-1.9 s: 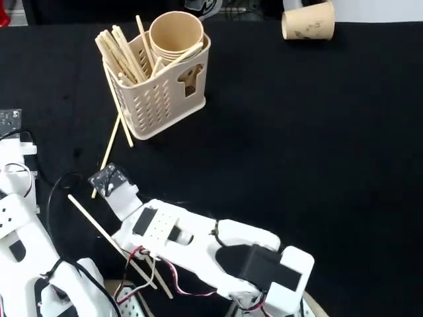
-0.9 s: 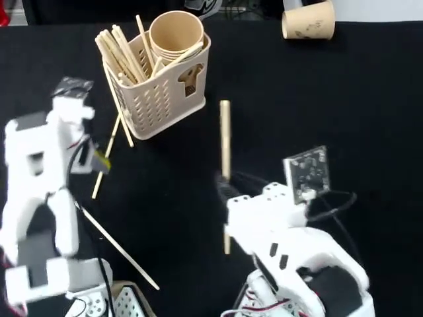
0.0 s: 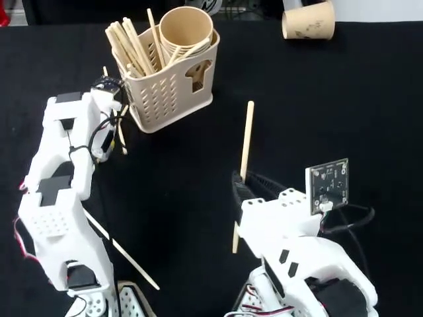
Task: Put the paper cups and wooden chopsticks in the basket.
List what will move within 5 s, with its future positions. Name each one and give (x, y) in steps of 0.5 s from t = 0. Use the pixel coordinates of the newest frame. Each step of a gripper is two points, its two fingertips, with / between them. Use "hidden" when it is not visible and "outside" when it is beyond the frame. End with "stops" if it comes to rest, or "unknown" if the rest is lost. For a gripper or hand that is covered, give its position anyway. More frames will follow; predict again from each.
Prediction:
wooden chopstick: (243, 177) (243, 177) (271, 148) (358, 143) (350, 153) (350, 154) (295, 95) (201, 46) (148, 32) (150, 36) (177, 73)
wooden chopstick: (115, 243) (130, 236) stops
wooden chopstick: (102, 147) (85, 145) (49, 135) (3, 87) (86, 5) (120, 38) (131, 60) (135, 69) stops
wooden chopstick: (115, 110) (84, 120) stops
left gripper: (104, 141)/(110, 143) (84, 137)/(90, 139) (48, 140)/(54, 140) (0, 81)/(2, 79) (79, 0)/(89, 0) (118, 34)/(127, 32) (70, 97)/(92, 78) (55, 144)/(81, 128) (55, 163)/(80, 154) (55, 168)/(79, 159) (56, 168)/(80, 160)
right gripper: (236, 174)/(247, 173) (236, 174)/(247, 173) (260, 151)/(274, 149) (350, 135)/(362, 142) (341, 147)/(352, 155) (342, 148)/(352, 157) (286, 89)/(301, 91) (192, 34)/(208, 34) (140, 26)/(153, 25) (138, 39)/(151, 40) (139, 46)/(149, 46)

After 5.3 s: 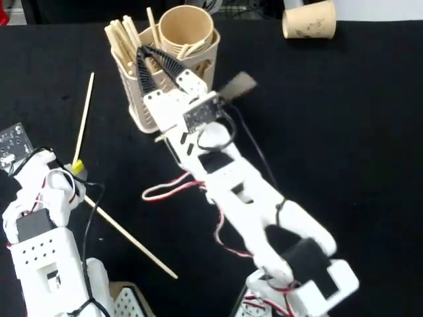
wooden chopstick: (202, 110) (208, 120) (212, 127) stops
wooden chopstick: (130, 236) (130, 236) (130, 236) (130, 236) (130, 236) (130, 236) (130, 236) (129, 235) (127, 230) (140, 220) (198, 177)
left gripper: (56, 168)/(80, 160) (55, 166)/(79, 158) (63, 153)/(87, 147) (78, 129)/(102, 128) (82, 122)/(105, 120) outside outside outside outside (6, 0)/(15, 0) (24, 0)/(32, 0)
right gripper: (139, 50)/(145, 47) (173, 106)/(183, 98) (213, 140)/(229, 127) (241, 147)/(261, 132) (223, 168)/(243, 153) (184, 194)/(202, 178) (144, 221)/(162, 203) (122, 237)/(137, 220) (126, 237)/(136, 225) (138, 224)/(144, 218) (192, 184)/(201, 180)

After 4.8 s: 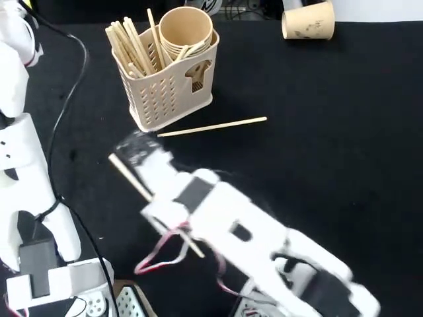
wooden chopstick: (157, 206) (259, 134) (287, 108) (290, 94) (273, 51) (200, 19) (155, 22) (154, 52) (157, 70) stops
wooden chopstick: hidden hidden hidden (133, 65) (141, 62) (147, 59) stops
left gripper: (10, 0)/(18, 0) (45, 0)/(53, 0) (93, 12)/(105, 10) (102, 42)/(123, 35) (73, 84)/(102, 71) (53, 135)/(79, 118) (56, 155)/(80, 140) (59, 154)/(83, 141) stops
right gripper: (152, 208)/(159, 202) (252, 148)/(266, 146) (275, 118)/(289, 118) (274, 110)/(288, 110) (261, 58)/(278, 59) (197, 11)/(211, 11) (153, 7)/(164, 7) (150, 22)/(166, 18) (171, 38)/(202, 28) (194, 125)/(204, 104) (222, 147)/(223, 124)

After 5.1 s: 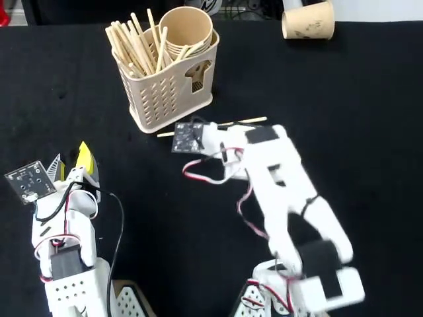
wooden chopstick: (212, 127) (212, 127) (212, 128) (211, 133) (211, 133) (211, 131) (216, 156) (203, 168) (166, 115) (155, 58) (151, 42)
right gripper: (228, 147)/(228, 124) (235, 144)/(233, 123) (240, 141)/(237, 122) (242, 140)/(240, 122) (241, 138)/(239, 122) (240, 135)/(239, 127) (240, 162)/(241, 155) (230, 175)/(231, 168) (190, 130)/(194, 124) (155, 64)/(165, 62) (141, 42)/(158, 38)

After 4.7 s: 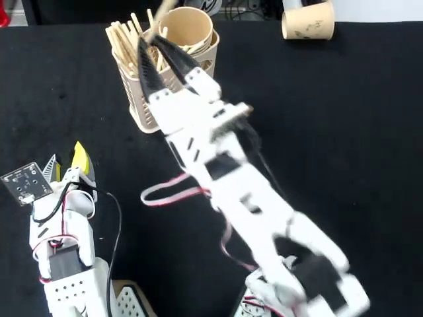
wooden chopstick: (151, 35) (150, 47) (150, 59) (150, 63) stops
left gripper: (55, 155)/(78, 141) (55, 155)/(78, 141) (55, 155)/(78, 141) (55, 155)/(78, 141) (55, 155)/(78, 141) (58, 154)/(81, 141) (73, 167)/(89, 160) (86, 186)/(94, 185) (86, 194)/(93, 193) stops
right gripper: (141, 38)/(153, 37) (142, 46)/(162, 39) (142, 54)/(170, 40) (180, 59)/(217, 40) (284, 76)/(328, 70) (325, 114)/(350, 116) (315, 157)/(324, 158) (314, 185)/(321, 186) (315, 192)/(322, 192) stops

